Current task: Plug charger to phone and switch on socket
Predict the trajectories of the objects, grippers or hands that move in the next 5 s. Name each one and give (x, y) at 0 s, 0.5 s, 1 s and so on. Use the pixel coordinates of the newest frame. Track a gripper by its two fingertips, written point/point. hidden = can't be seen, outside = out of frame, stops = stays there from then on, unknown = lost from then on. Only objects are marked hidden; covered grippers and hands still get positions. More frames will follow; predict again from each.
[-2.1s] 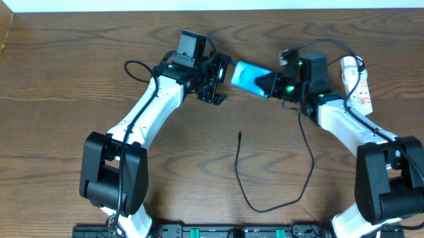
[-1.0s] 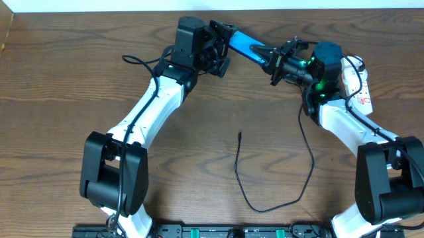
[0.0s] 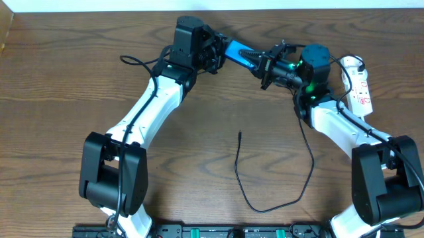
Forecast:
blue-screen smartphone: (241, 55) (240, 55) (213, 49) (181, 63) (170, 72) (169, 73) (168, 74) (168, 74) (168, 74) (168, 74) (171, 71)
black charging cable: (292, 144) (292, 144) (292, 144) (292, 144) (292, 144) (292, 144) (292, 144) (292, 144) (292, 144) (290, 139) (286, 129)
robot's left gripper: (230, 42)/(231, 39) (229, 41)/(229, 40) (202, 35)/(202, 34) (184, 52)/(184, 51) (172, 57)/(172, 57) stops
robot's right gripper: (239, 54)/(239, 54) (236, 47)/(233, 66) (252, 38)/(249, 62) (259, 39)/(262, 54) (240, 53)/(260, 67) (225, 104)/(256, 108) (220, 138)/(249, 141) (221, 139)/(248, 142) (230, 140)/(240, 141) (233, 141)/(233, 141) (220, 106)/(220, 106)

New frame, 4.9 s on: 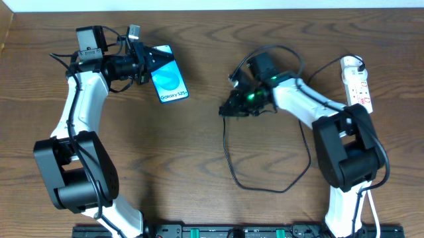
blue-screen smartphone: (168, 74) (181, 59) (189, 44) (187, 34) stops
black charging cable: (287, 131) (282, 122) (281, 121) (277, 117) (275, 114) (273, 112) stops
robot's left gripper: (172, 58)/(173, 57) (187, 41)/(188, 41) (194, 24)/(194, 24) (189, 10)/(190, 10) (193, 12)/(193, 12) (193, 10)/(193, 10) (191, 6)/(191, 5) (192, 8)/(193, 7) (192, 8)/(193, 8) stops
robot's right gripper: (221, 113)/(221, 113) (220, 92)/(220, 92) (219, 89)/(219, 89) (208, 86)/(208, 86) (207, 84)/(207, 84) (206, 80)/(206, 80) (206, 80)/(206, 80) stops

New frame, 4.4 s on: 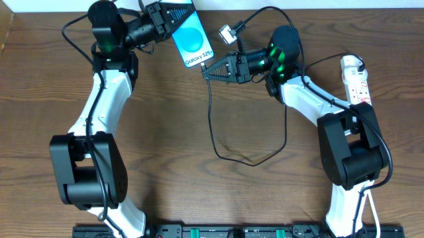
blue-screen smartphone: (188, 30) (190, 32) (191, 34) (191, 35) (186, 38) (181, 44) (187, 53) (204, 77) (222, 109) (232, 122) (235, 127)
black charging cable: (272, 109) (272, 110) (272, 111) (272, 111) (270, 112) (267, 114) (269, 118) (277, 129) (289, 143) (293, 149) (295, 150)
robot's left gripper: (193, 8)/(193, 8) (195, 9)/(195, 9) (199, 11)/(200, 11) (201, 14)/(201, 14) (200, 19)/(200, 19) (190, 25)/(190, 25) (195, 32)/(195, 32) (214, 60)/(214, 60) (229, 98)/(229, 98) (240, 110)/(240, 109) (247, 116)/(248, 115)
robot's right gripper: (205, 75)/(205, 75) (205, 76)/(205, 76) (205, 78)/(205, 78) (205, 79)/(205, 79) (205, 74)/(202, 69) (212, 59)/(214, 62) (222, 68)/(235, 78) (244, 69)/(261, 83) (253, 65)/(271, 80) (257, 55)/(278, 67) (257, 55)/(278, 67)

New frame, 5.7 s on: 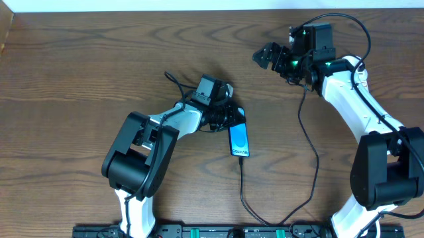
blue-screen smartphone: (238, 132) (236, 133) (233, 133) stops
robot's left gripper: (244, 121)/(245, 121) (242, 122)/(251, 118) (235, 123)/(249, 117) (233, 121)/(247, 116) (227, 120)/(242, 115) (222, 121)/(238, 115) (219, 122)/(235, 117) (217, 123)/(233, 118) (207, 126)/(224, 121) (161, 111)/(186, 104) (140, 111)/(175, 100)

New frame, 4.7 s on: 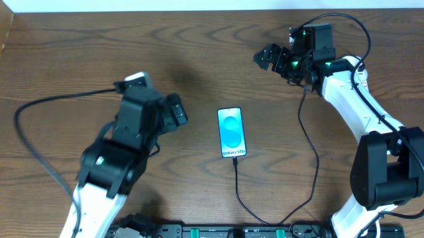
robot's right gripper: (255, 57)/(277, 68) (256, 58)/(278, 69) (255, 58)/(278, 68) (255, 58)/(278, 69) (252, 60)/(273, 67) (276, 51)/(300, 56) (330, 45)/(358, 56) (369, 54)/(401, 63) (353, 70)/(379, 79) (350, 66)/(376, 72) (345, 71)/(369, 78)

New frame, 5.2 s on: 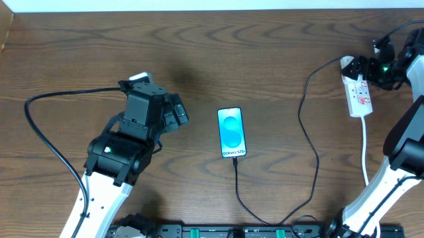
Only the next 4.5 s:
robot's right gripper: (343, 72)/(366, 79) (340, 73)/(364, 81) (340, 74)/(364, 83) (340, 74)/(364, 83) (338, 73)/(361, 83) (337, 74)/(362, 84) (345, 77)/(373, 91) (361, 53)/(391, 72) (359, 50)/(388, 69) (359, 50)/(388, 69)

